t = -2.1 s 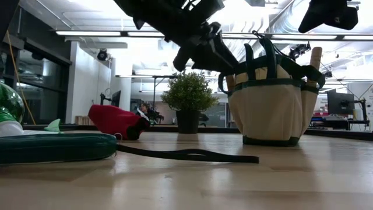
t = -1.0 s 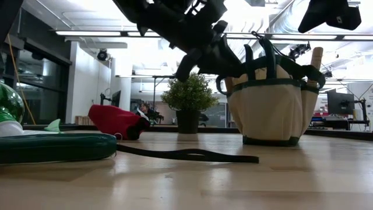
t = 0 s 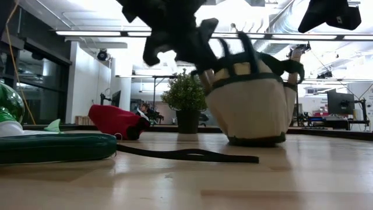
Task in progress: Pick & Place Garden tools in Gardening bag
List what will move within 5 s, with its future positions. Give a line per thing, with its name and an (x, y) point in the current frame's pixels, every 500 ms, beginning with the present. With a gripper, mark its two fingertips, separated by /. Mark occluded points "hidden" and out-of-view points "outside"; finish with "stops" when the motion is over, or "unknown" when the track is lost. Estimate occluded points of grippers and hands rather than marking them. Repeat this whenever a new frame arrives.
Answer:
beige and green canvas gardening bag: (252, 98) (228, 97) (204, 96) (191, 96) (188, 97) (187, 97) (187, 97) (187, 97) (188, 97) (191, 98) (195, 96)
wooden-handled garden tool: (291, 83) (272, 78) (246, 78) (232, 79) (230, 79) (229, 79) (229, 79) (229, 79) (230, 80) (236, 81) (243, 77)
green-handled garden snips: (242, 76) (204, 70) (176, 70) (164, 70) (162, 71) (160, 72) stops
robot's left gripper: (218, 66)/(218, 66) (186, 65)/(186, 65) (169, 64)/(169, 64) (152, 61)/(152, 61) (160, 62)/(156, 61) (164, 60)/(151, 61) (160, 49)/(150, 49) (155, 41)/(148, 41) (157, 40)/(152, 39) (157, 40)/(153, 38) (162, 36)/(160, 32)
robot's right gripper: (301, 33)/(301, 33) (297, 33)/(297, 33) (288, 38)/(288, 38) (273, 37)/(273, 37) (251, 50)/(252, 51) (230, 58)/(237, 69) (215, 66)/(222, 77) (215, 78)/(224, 87) (217, 81)/(222, 86) (220, 82)/(220, 82) (229, 82)/(229, 82)

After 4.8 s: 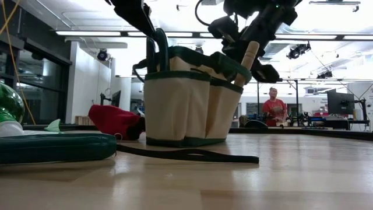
beige and green canvas gardening bag: (192, 97) (201, 95) (214, 91) (225, 87) (227, 88) stops
wooden-handled garden tool: (240, 80) (247, 73) (246, 66) (245, 60) (246, 61) stops
robot's left gripper: (157, 40)/(154, 37) (165, 32)/(163, 28) (165, 32)/(163, 25) (165, 32)/(163, 24) (164, 32)/(164, 23) (163, 33)/(163, 24) (158, 35)/(158, 23) (151, 24)/(151, 8) (133, 18)/outside (107, 62)/(89, 45) (83, 119)/(62, 115)
robot's right gripper: (224, 83)/(224, 84) (241, 74)/(241, 74) (259, 62)/(260, 62) (273, 54)/(273, 54) (269, 50)/(276, 57) (269, 14)/(280, 35) outside/(283, 12) outside outside outside outside

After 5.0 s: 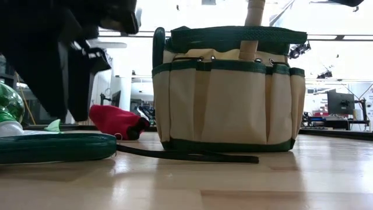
green pruning shears with black strap: (47, 148) (46, 149) (46, 145) (45, 142) (45, 139) (37, 131) (42, 83) (58, 30) hidden hidden hidden
robot's left gripper: (83, 119)/(62, 115) (54, 156)/(22, 161) (52, 157)/(33, 161) (48, 158)/(42, 159) (50, 149)/(44, 149) (26, 148)/(17, 147) (46, 107)/(38, 105) (61, 45)/(54, 39) outside outside outside

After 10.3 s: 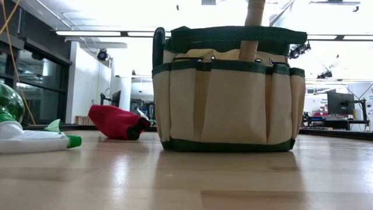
wooden-handled garden tool: (247, 63) (247, 63) (247, 63) (247, 63) (247, 63) (247, 63) (247, 63) (247, 63) (247, 63) (255, 65) (251, 64)

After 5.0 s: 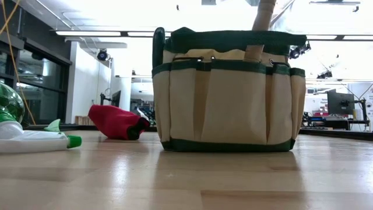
green pruning shears with black strap: hidden hidden hidden (327, 6) (315, 14) (303, 22) (292, 30) (291, 38) (290, 46) (292, 55) (296, 64)

